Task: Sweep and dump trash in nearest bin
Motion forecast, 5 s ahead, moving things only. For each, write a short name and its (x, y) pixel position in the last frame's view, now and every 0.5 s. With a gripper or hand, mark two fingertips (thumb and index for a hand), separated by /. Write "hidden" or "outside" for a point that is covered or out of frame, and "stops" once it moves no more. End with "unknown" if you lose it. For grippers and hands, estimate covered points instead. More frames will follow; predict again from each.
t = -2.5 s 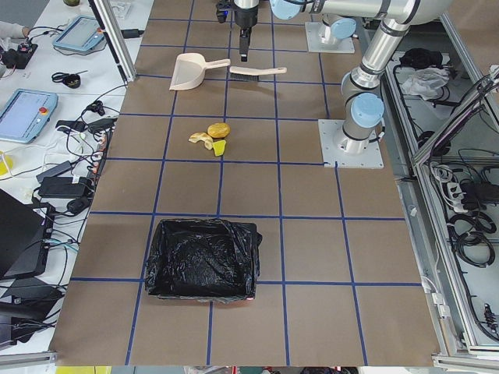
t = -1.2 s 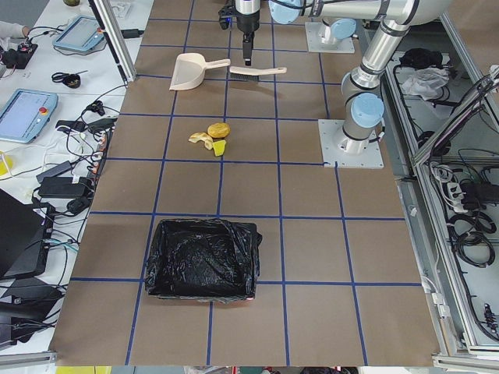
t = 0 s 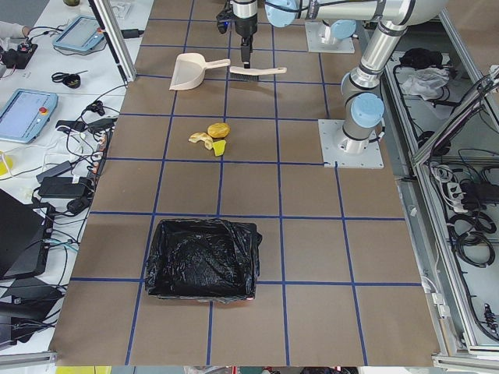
beige dustpan: (194, 70) (194, 70) (194, 70) (194, 70) (194, 70) (194, 70) (194, 70) (193, 69) (192, 67) (178, 73) (176, 90)
robot's left gripper: (247, 69)/(249, 54) (221, 76)/(222, 61) (204, 71)/(206, 57) (194, 69)/(196, 56) (198, 68)/(200, 55) (212, 71)/(214, 61) (218, 70)/(219, 60) (220, 71)/(221, 65) (219, 68)/(220, 64) (206, 75)/(208, 70) (199, 92)/(203, 88)
robot's right gripper: outside outside outside (260, 12)/(260, 2) (271, 33)/(271, 23) (274, 58)/(275, 47) (278, 73)/(279, 62) (280, 77)/(281, 68) (281, 77)/(281, 72) (280, 73)/(280, 72) (281, 72)/(281, 71)

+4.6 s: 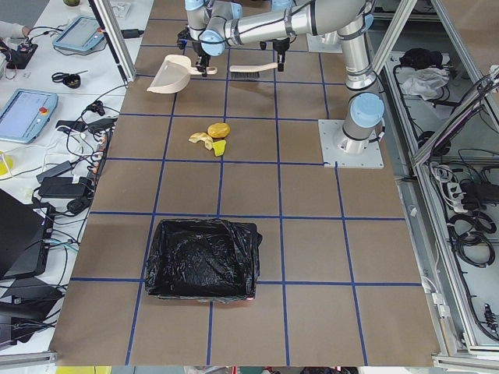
beige dustpan: (176, 74) (176, 92) (175, 110) (183, 129) (198, 148) (213, 166) (213, 173) (214, 180) (214, 177) stops
beige hand brush: (255, 70) (257, 65) (259, 61) (258, 59) (254, 60) (251, 62) (243, 74) (235, 86) (234, 103) (232, 114) (230, 123)
robot's left gripper: (205, 76)/(207, 71) (198, 95)/(203, 91) (193, 117)/(200, 114) (192, 145)/(201, 143) (196, 171)/(205, 170) (198, 191)/(207, 191) (200, 205)/(209, 205) (201, 205)/(210, 205) (203, 203)/(212, 203) stops
robot's right gripper: (280, 72)/(280, 71) (281, 72)/(281, 71) (281, 75)/(282, 68) (282, 75)/(283, 69) (281, 74)/(281, 70) (274, 65)/(275, 61) (268, 68)/(268, 63) (261, 88)/(261, 83) (258, 108)/(259, 103) (260, 119)/(262, 114) (258, 125)/(261, 121)

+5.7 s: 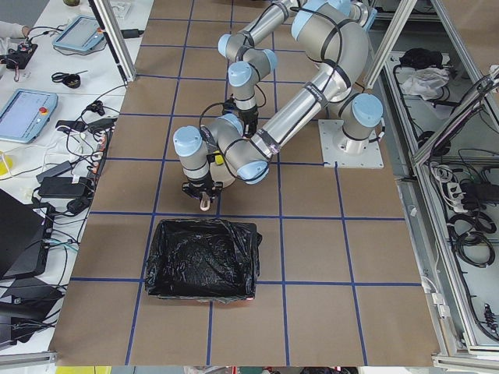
beige dustpan: (214, 175) (214, 175) (214, 175) (214, 175) (214, 175) (214, 174) (211, 169) (207, 180) (202, 191) (198, 205) (192, 235)
beige hand brush: (228, 136) (224, 140) (224, 139) (226, 134) (229, 119) (232, 100) (243, 77) (249, 75) (254, 73) (259, 73) (260, 74)
curved croissant piece: hidden hidden hidden hidden hidden hidden hidden hidden hidden (167, 177) (161, 206)
yellow sponge piece: (219, 158) (218, 169) (218, 174) (218, 175) (218, 175) (217, 175) (215, 170) hidden hidden hidden hidden
robot's left gripper: (203, 201)/(212, 201) (203, 201)/(212, 201) (203, 201)/(212, 201) (203, 201)/(212, 201) (204, 201)/(212, 201) (203, 201)/(212, 201) (200, 196)/(209, 196) (201, 193)/(210, 193) (197, 207)/(208, 206) (203, 245)/(215, 243) (202, 290)/(214, 287)
robot's right gripper: (252, 141)/(254, 137) (249, 147)/(248, 143) (248, 149)/(246, 145) (251, 142)/(249, 138) (251, 127)/(251, 123) (258, 100)/(258, 95) (268, 76)/(268, 73) (275, 72)/(275, 69) (279, 73)/(279, 70) (283, 74)/(283, 71) (284, 76)/(284, 72)

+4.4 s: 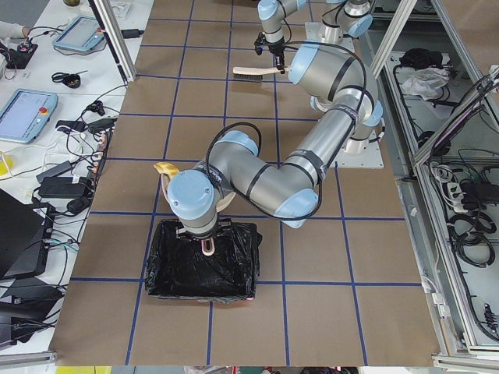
beige dustpan: (199, 200) (193, 230) (187, 260) (184, 279) (183, 289) (176, 273) (164, 247) (144, 203) (123, 159) (116, 125) (126, 104)
curved croissant piece: (168, 172) (162, 202) (156, 231) (162, 251) (181, 261) hidden hidden hidden hidden (186, 266) (186, 266)
robot's left gripper: (202, 238)/(214, 236) (203, 283)/(215, 281) (194, 312)/(207, 309) (185, 324)/(199, 322) (182, 331)/(197, 330) (178, 327)/(193, 327) (155, 278)/(170, 279) (130, 221)/(143, 223) (120, 179)/(132, 179) (122, 144)/(132, 142) (136, 111)/(142, 107)
robot's right gripper: (282, 74)/(282, 70) (284, 75)/(285, 72) (282, 78)/(283, 69) (274, 74)/(275, 64) (265, 47)/(266, 37) (255, 16)/(257, 5) outside outside stops

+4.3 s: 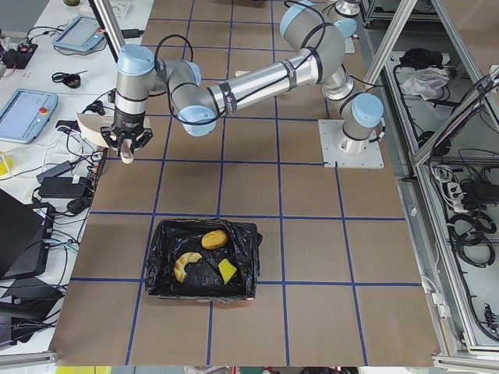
beige dustpan: (111, 134) (122, 113) (132, 92) (145, 75) (166, 68) (176, 68) (185, 70) (188, 70) (190, 70) stops
human hand: outside outside outside outside (11, 13)/(16, 9) (31, 12)/(37, 11) (54, 11)/(62, 12) (51, 15)/(58, 15) (46, 19)/(52, 17) (41, 22)/(47, 19) (41, 22)/(47, 19)
robot's left gripper: (119, 157)/(130, 157) (128, 126)/(137, 123) (149, 95)/(153, 90) (179, 79)/(181, 74) (195, 67)/(197, 62) (205, 68)/(205, 63) (211, 67)/(212, 62) (215, 68)/(215, 63) (216, 67)/(217, 62) stops

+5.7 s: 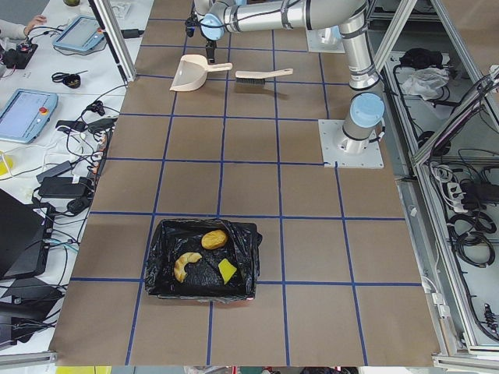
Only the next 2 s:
robot's left gripper: (213, 62)/(214, 49) (203, 64)/(205, 50) (215, 62)/(217, 48) (240, 57)/(241, 42) (239, 62)/(241, 46)

